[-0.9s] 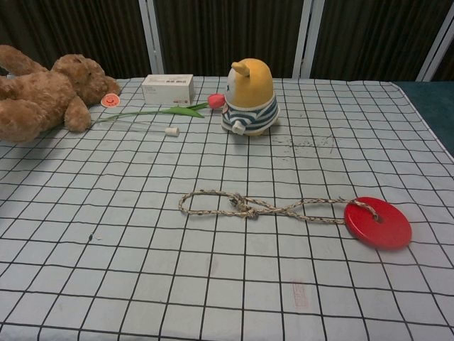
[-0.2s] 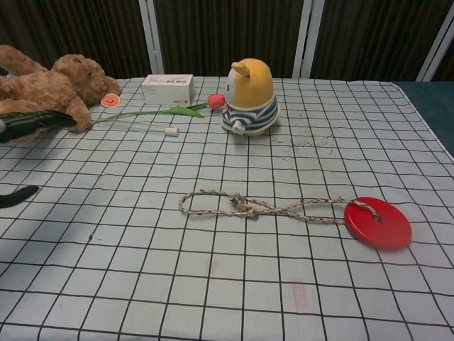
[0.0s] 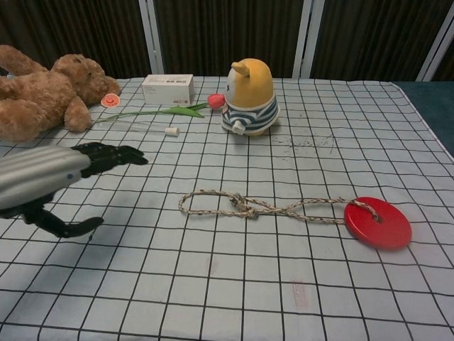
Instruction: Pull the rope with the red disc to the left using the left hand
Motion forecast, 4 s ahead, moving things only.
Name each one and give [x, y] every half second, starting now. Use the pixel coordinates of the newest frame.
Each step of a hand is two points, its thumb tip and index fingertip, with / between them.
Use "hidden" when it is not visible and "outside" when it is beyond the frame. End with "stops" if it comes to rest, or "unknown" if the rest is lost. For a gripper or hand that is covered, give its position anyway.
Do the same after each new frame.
red disc: [377, 223] [377, 223] [377, 223] [377, 223] [377, 223] [238, 207] [18, 186] stops
knotted beige rope: [273, 207] [273, 207] [273, 207] [272, 208] [272, 207] [137, 163] [4, 175] [9, 170] [18, 178]
five-fingered robot hand: [103, 220]/[148, 162] [179, 233]/[221, 188] [187, 227]/[210, 209] [189, 225]/[200, 218] [195, 198]/[193, 200] [40, 125]/[43, 121] outside outside outside

